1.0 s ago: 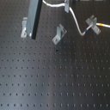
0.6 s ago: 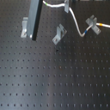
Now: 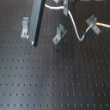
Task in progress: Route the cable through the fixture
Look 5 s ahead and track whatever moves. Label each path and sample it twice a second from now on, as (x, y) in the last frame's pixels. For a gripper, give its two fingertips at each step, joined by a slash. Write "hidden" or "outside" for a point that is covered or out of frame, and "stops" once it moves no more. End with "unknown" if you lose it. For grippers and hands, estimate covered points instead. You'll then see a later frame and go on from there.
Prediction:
white cable with colored bands: (75, 26) (71, 33) (73, 36) (72, 39) (73, 40) (72, 39) (72, 37) (74, 40) (73, 40) (73, 39) (74, 34)
robot gripper: (66, 15)/(68, 14) (61, 21)/(62, 20) (55, 24)/(56, 22) (57, 24)/(59, 23) (59, 26)/(61, 24) (57, 25)/(59, 24) (55, 24)/(57, 23) (58, 25)/(61, 24) (57, 24)/(59, 23) (57, 24)/(59, 24) (58, 26)/(60, 25)

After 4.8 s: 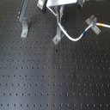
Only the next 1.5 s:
white cable with colored bands: (74, 40) (75, 30) (74, 33) (74, 37)

